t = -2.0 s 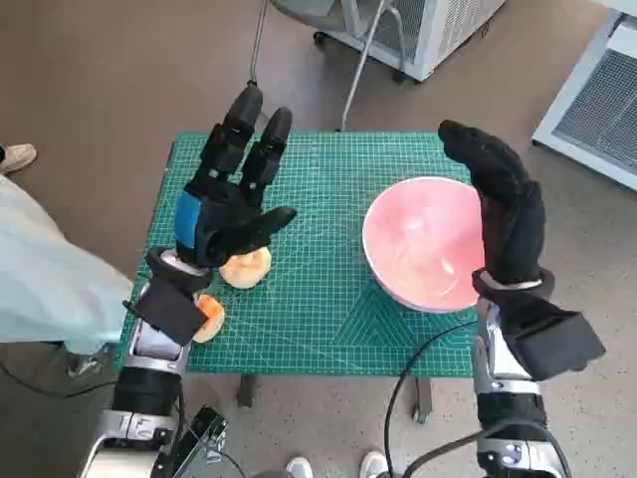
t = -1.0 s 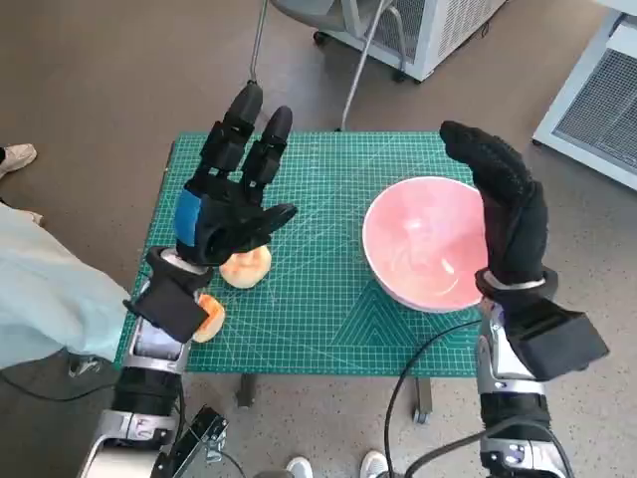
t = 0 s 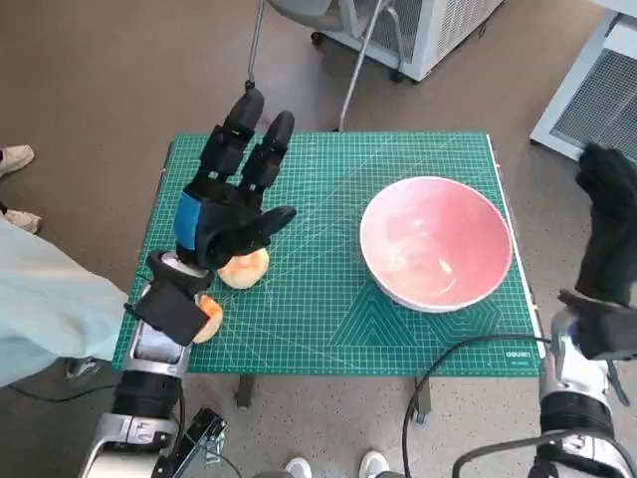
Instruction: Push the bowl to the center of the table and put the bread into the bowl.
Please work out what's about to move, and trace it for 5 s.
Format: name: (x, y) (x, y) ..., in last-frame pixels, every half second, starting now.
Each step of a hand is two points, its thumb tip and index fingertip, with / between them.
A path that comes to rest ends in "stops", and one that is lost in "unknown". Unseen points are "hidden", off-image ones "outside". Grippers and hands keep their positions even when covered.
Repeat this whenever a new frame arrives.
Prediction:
pink bowl: (438, 245) (438, 245) (438, 245) (416, 246) (380, 243) (357, 236) stops
hand on the left: (293, 212)/(287, 115) (293, 212)/(289, 116) (286, 215)/(286, 121) (273, 218)/(275, 129) (256, 221)/(259, 136) (248, 224)/(248, 143) (222, 242)/(228, 162) (192, 263)/(205, 185) (167, 287)/(190, 207) (173, 316)/(206, 235) (184, 333)/(220, 265)
hand on the right: (635, 199)/(593, 148) (635, 219)/(599, 183) (594, 213)/(553, 192) (557, 203)/(515, 184) (524, 187)/(479, 171) (505, 162)/(459, 150) (505, 152)/(451, 129) (509, 146)/(444, 110) (509, 143)/(436, 96) (498, 151)/(425, 105) (493, 153)/(420, 110)

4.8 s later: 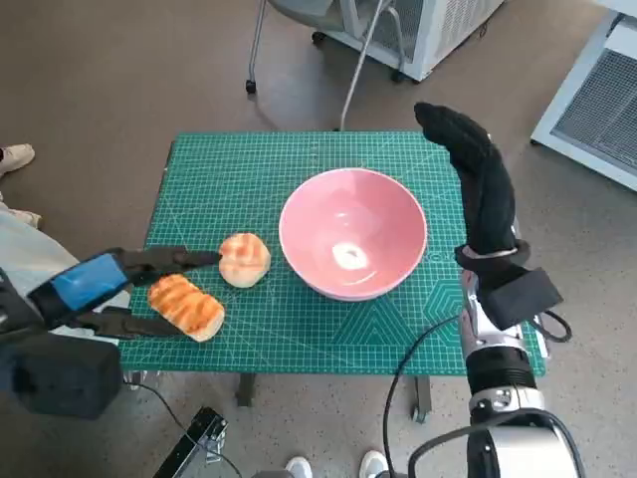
long striped bread: (186, 306) (186, 306) (185, 305) (186, 303) (184, 313) (183, 321) stops
hand on the left: (183, 330)/(218, 258) (184, 339)/(224, 275) (175, 337)/(216, 285) (183, 322)/(221, 288) (186, 289)/(219, 265) (209, 233)/(238, 218) (225, 222)/(255, 208) (213, 261)/(249, 226) (181, 325)/(229, 241) (163, 363)/(216, 254) (166, 360)/(216, 267)
hand on the right: (494, 151)/(420, 108) (492, 155)/(419, 113) (494, 158)/(421, 115) (499, 163)/(424, 117) (503, 165)/(426, 121) (504, 165)/(426, 123) (511, 168)/(432, 125) (518, 173)/(440, 128) stops

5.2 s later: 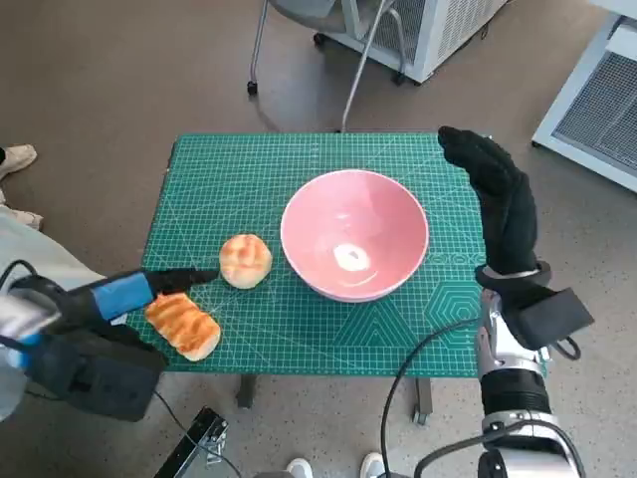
long striped bread: (183, 321) (185, 314) (186, 316) (186, 308) (187, 255) (236, 205) (336, 222) (369, 239) (363, 231) (365, 249) (359, 248)
hand on the left: (165, 360)/(216, 274) (167, 351)/(214, 286) (169, 345)/(216, 300) (171, 330)/(219, 300) (169, 284)/(226, 244) (213, 234)/(279, 185) (311, 245)/(377, 211) (352, 262)/(407, 230) (357, 251)/(403, 199) (350, 241)/(393, 167) (293, 239)/(329, 153)
hand on the right: (523, 176)/(444, 131) (525, 175)/(446, 131) (526, 174)/(446, 131) (526, 173)/(445, 132) (529, 173)/(446, 132) (528, 173)/(447, 133) (528, 175)/(447, 135) (533, 179)/(451, 137) (541, 184)/(461, 141) (539, 185)/(461, 142) (535, 188)/(455, 146)

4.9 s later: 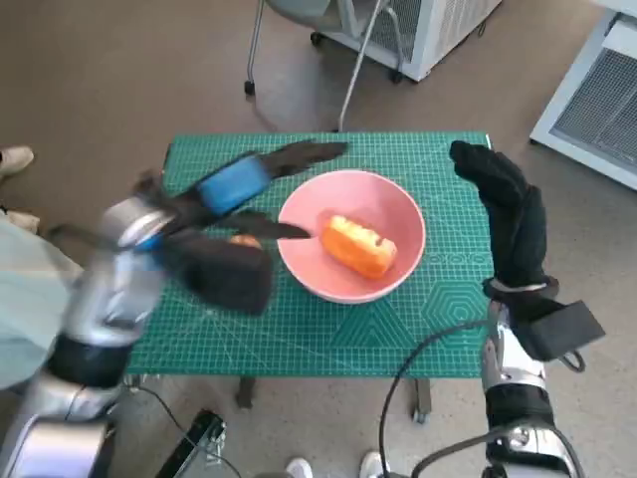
round bread bun: (245, 261) (245, 261) (245, 261) (245, 261) (245, 261) (245, 260) (248, 253) (243, 241) (232, 189) (278, 154) (336, 203)
hand on the left: (308, 235)/(345, 147) (233, 257)/(265, 175) (222, 285)/(253, 211) (220, 290)/(254, 222) (225, 288)/(258, 227) (235, 279)/(267, 227) (239, 273)/(275, 236) (234, 261)/(272, 228) (228, 214)/(262, 170) (274, 185)/(311, 131) (325, 229)/(371, 195)

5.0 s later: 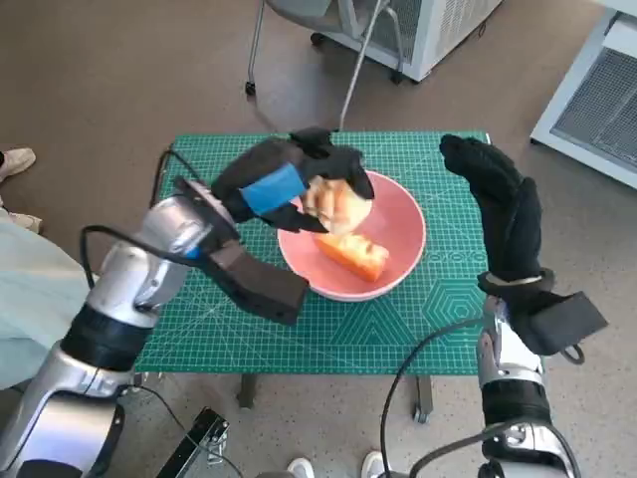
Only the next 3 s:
round bread bun: (336, 203) (331, 225) (326, 246) (341, 266) (353, 266) stops
hand on the left: (325, 229)/(371, 195) (321, 253)/(371, 200) (325, 257)/(376, 187) (326, 255)/(373, 165) (318, 225)/(340, 117) (299, 184)/(292, 82) (294, 185)/(292, 86)
hand on the right: (530, 180)/(447, 140) (540, 182)/(456, 135) (540, 183)/(459, 136) (538, 181)/(459, 134) (542, 169)/(457, 118) (546, 149)/(455, 90) (538, 144)/(449, 87)

